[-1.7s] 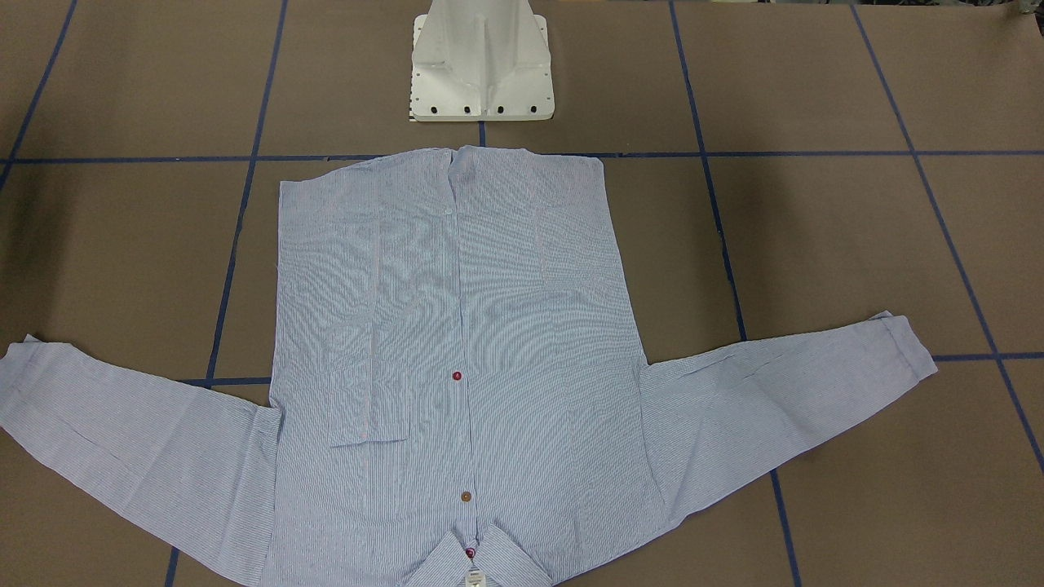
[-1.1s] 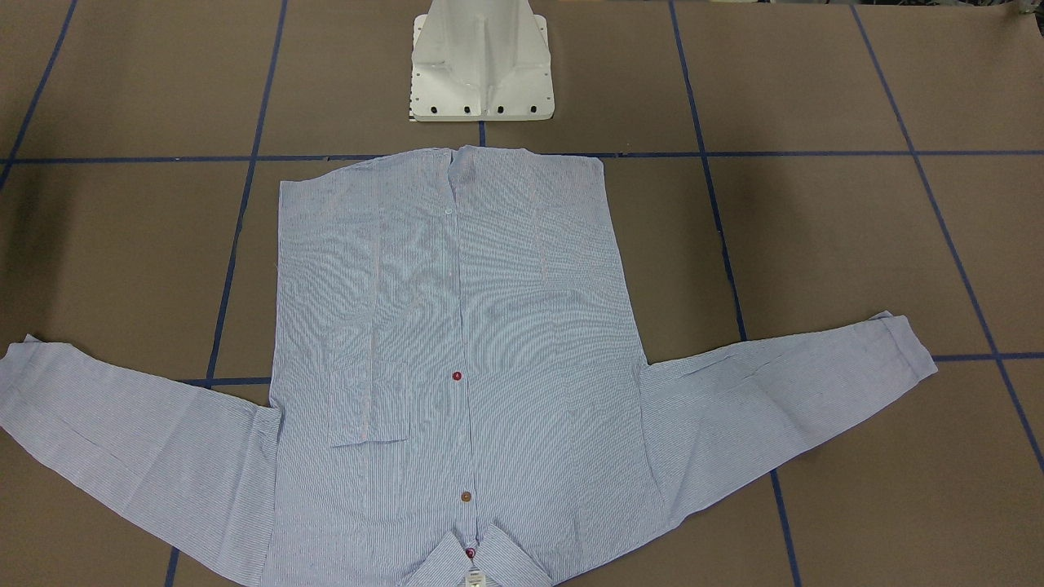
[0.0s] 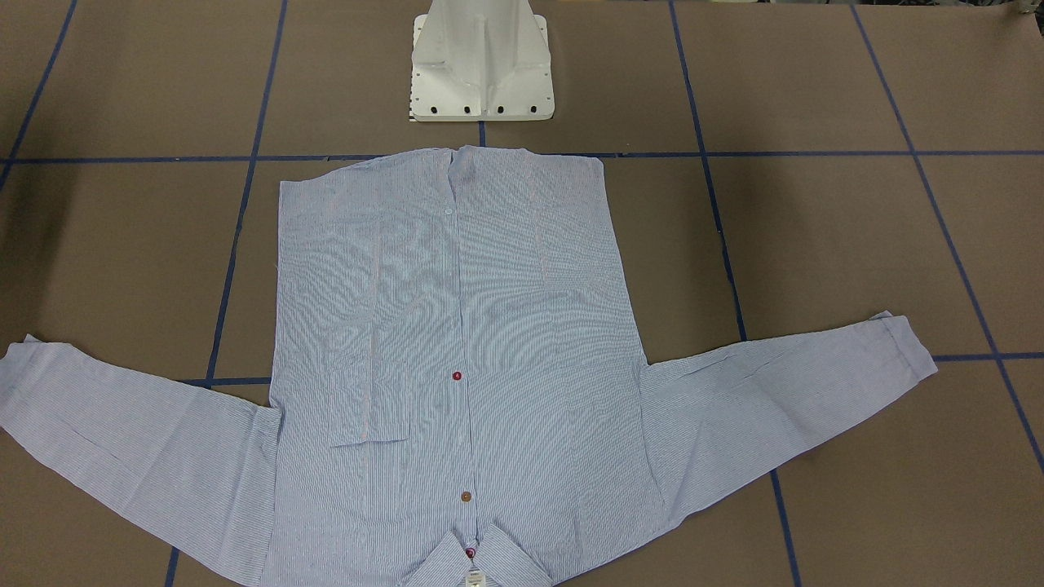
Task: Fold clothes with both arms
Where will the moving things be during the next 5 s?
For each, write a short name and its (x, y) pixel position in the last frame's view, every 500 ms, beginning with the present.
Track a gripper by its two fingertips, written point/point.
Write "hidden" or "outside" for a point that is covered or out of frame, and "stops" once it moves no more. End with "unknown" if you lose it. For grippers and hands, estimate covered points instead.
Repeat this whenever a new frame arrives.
robot's right gripper: outside outside outside (25, 358)/outside (32, 355)/outside (41, 354)/(7, 329) (41, 357)/(10, 333) (38, 355)/(16, 338) (32, 352)/(28, 349) (65, 381)/(61, 379) (165, 405)/(161, 404)

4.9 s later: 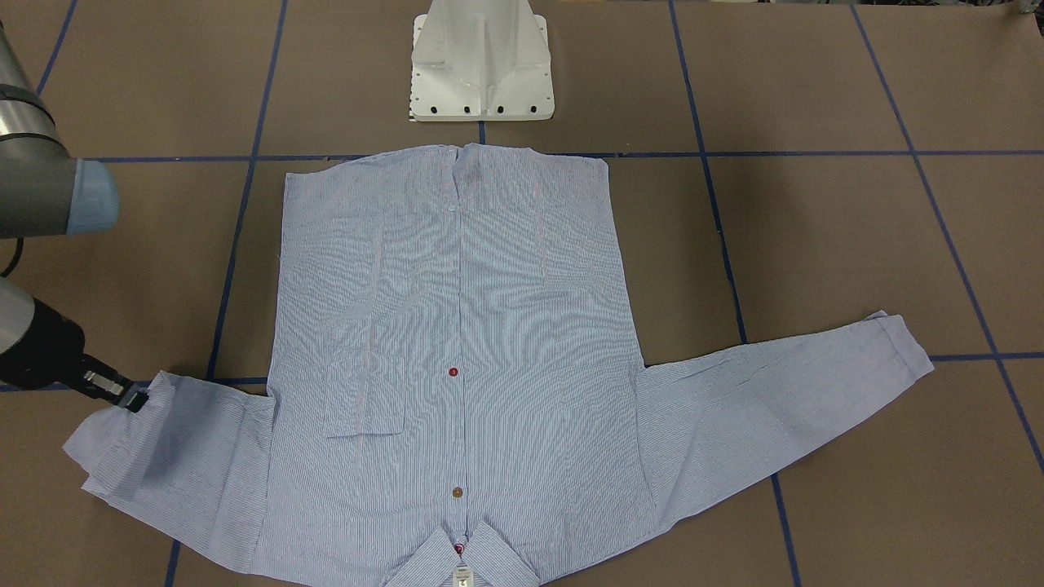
light blue striped shirt: (468, 385) (479, 384) (487, 383) (490, 382) stops
robot's left gripper: outside outside outside outside outside outside outside/(1011, 243) (1031, 291)/(976, 282) (976, 313)/(927, 312) (962, 337)/(919, 337) (952, 349)/(912, 348)
robot's right gripper: (135, 405)/(132, 403) (297, 398)/(293, 397) (415, 390)/(410, 389) (462, 382)/(458, 381) (505, 383)/(478, 378) (527, 383)/(493, 375) (494, 385)/(432, 367) (371, 372)/(316, 351) (341, 369)/(288, 347) (327, 365)/(275, 344) (325, 366)/(274, 346)

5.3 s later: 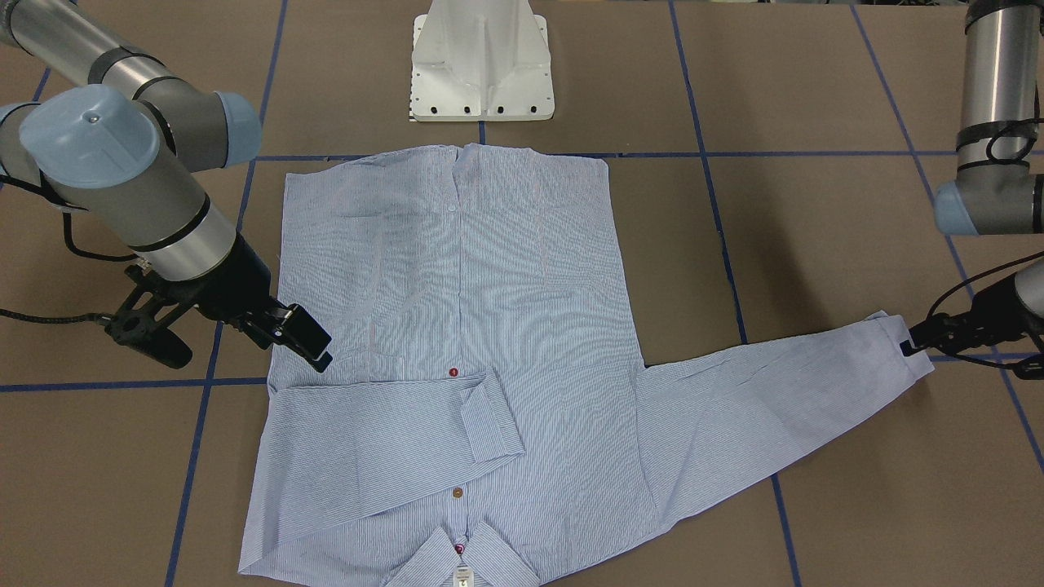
light blue striped shirt: (496, 380) (496, 380) (496, 380) (495, 380) (487, 380) (475, 380) (467, 379) (462, 376) stops
robot's left gripper: (939, 354)/(899, 353) (928, 357)/(893, 357) (922, 358)/(896, 359) (908, 361)/(907, 361) (871, 375)/(870, 375) (711, 386)/(710, 386) (538, 398)/(537, 398) (426, 399)/(425, 399) (395, 394)/(394, 395) (385, 377)/(363, 384) (396, 360)/(338, 375)
robot's right gripper: (325, 367)/(273, 346) (325, 368)/(273, 347) (323, 369)/(271, 348) (324, 370)/(272, 349) (318, 363)/(266, 343) (282, 359)/(228, 343) (212, 366)/(155, 352) (186, 362)/(130, 347) (182, 353)/(125, 339) (182, 352)/(125, 339) (213, 335)/(159, 321)

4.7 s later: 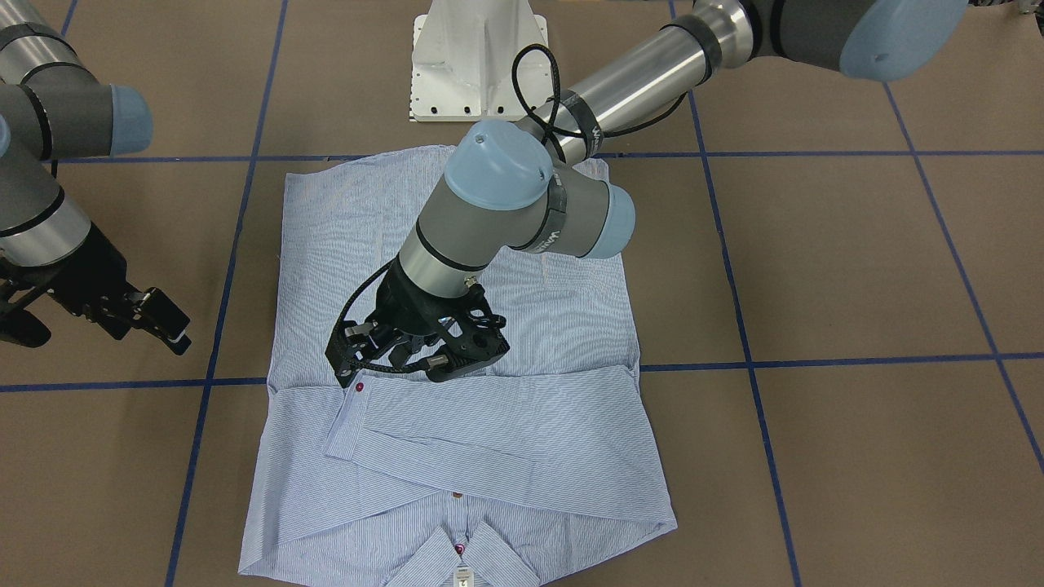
robot's left gripper: (387, 369)/(348, 381) (421, 341)/(365, 352) (509, 304)/(461, 307) (538, 288)/(493, 289) (542, 289)/(497, 291) (546, 290)/(502, 292) (547, 289)/(502, 292) (547, 289)/(502, 291) (563, 256)/(524, 259) (577, 178)/(542, 187) (615, 162)/(584, 174)
robot's right gripper: (185, 350)/(128, 336) (265, 307)/(214, 293) (329, 242)/(291, 221) (319, 202)/(287, 180) (312, 192)/(283, 171) (310, 193)/(283, 173) (309, 192)/(285, 174) (302, 186)/(295, 181) (303, 173)/(303, 173) (303, 164)/(302, 163) (302, 163)/(301, 162)

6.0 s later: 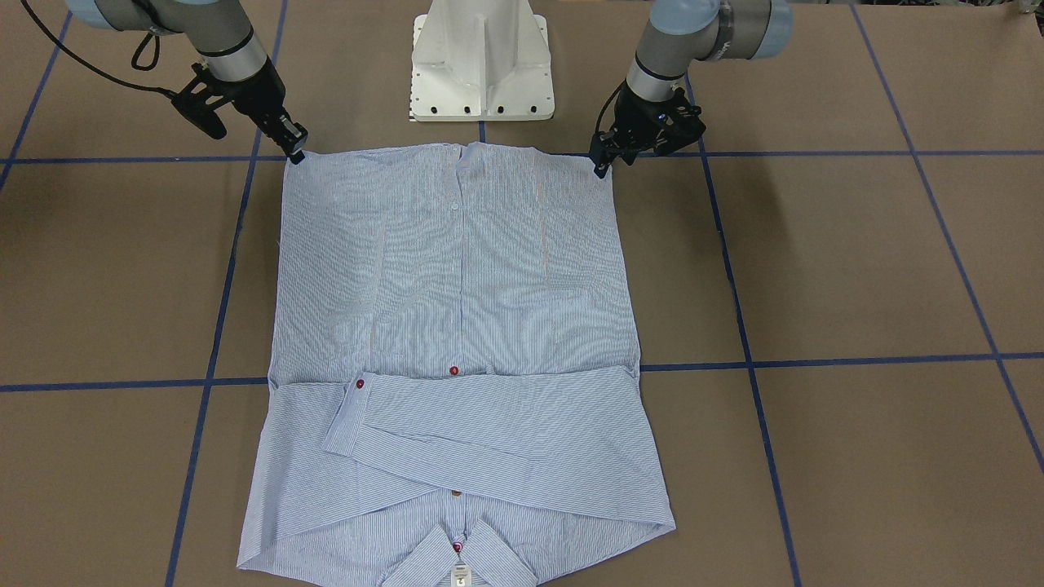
light blue striped shirt: (455, 369) (454, 367) (454, 366) (453, 364) (451, 355) (448, 337) (443, 320) (442, 332) (444, 370) (445, 410) (444, 414)
robot's left gripper: (624, 166)/(598, 178) (618, 166)/(597, 175) (615, 163)/(595, 172) (607, 168)/(603, 170) (596, 151)/(595, 151) (581, 112)/(581, 112) (582, 86)/(582, 86) (594, 161)/(594, 161) (625, 264)/(624, 264) (657, 349)/(657, 349) (657, 408)/(656, 408)
robot's right gripper: (300, 163)/(300, 162) (298, 160)/(297, 160) (297, 160)/(296, 159) (297, 160)/(296, 159) (294, 154)/(293, 154) (278, 125)/(277, 125) (261, 110)/(260, 110) (257, 172)/(257, 172) (239, 264)/(238, 263) (213, 374)/(212, 373) (219, 440)/(218, 440)

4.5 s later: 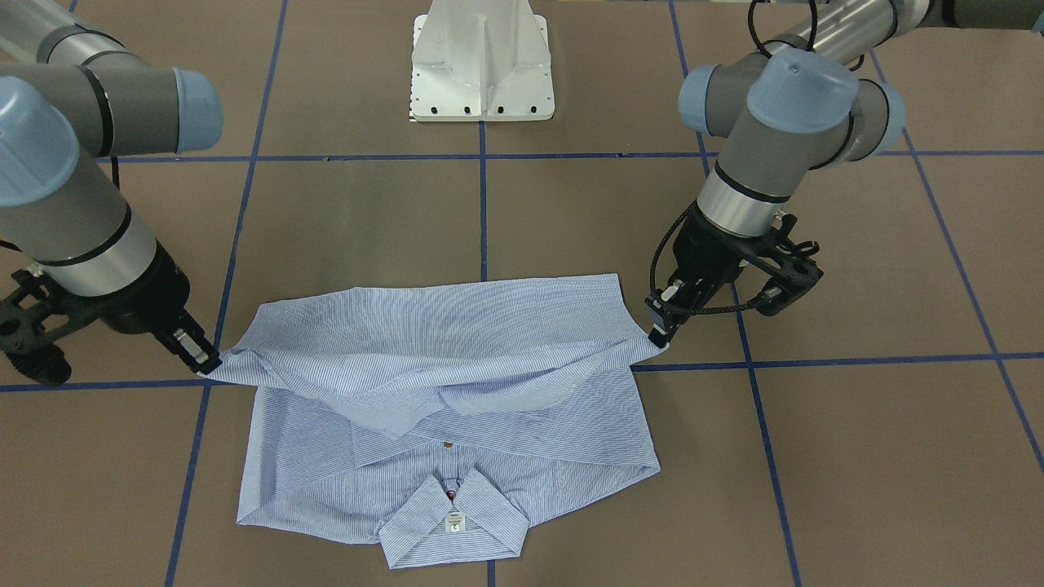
light blue striped shirt: (445, 409) (444, 414) (443, 417) (442, 418) (440, 421) (440, 421) (440, 421) (440, 421) (440, 421) (424, 375) (399, 307)
robot's left gripper: (657, 342)/(657, 342) (657, 402)/(657, 402) (659, 443)/(659, 444) (676, 452)/(658, 464) (686, 448)/(654, 469) (686, 446)/(654, 465) stops
robot's right gripper: (214, 365)/(214, 364) (218, 434)/(217, 433) (225, 478)/(224, 477) (239, 492)/(230, 484) (261, 494)/(225, 459) (244, 373)/(213, 344) (261, 314)/(230, 289) (282, 332)/(251, 308) (281, 333)/(270, 324) (276, 273)/(275, 272) (304, 139)/(304, 139)

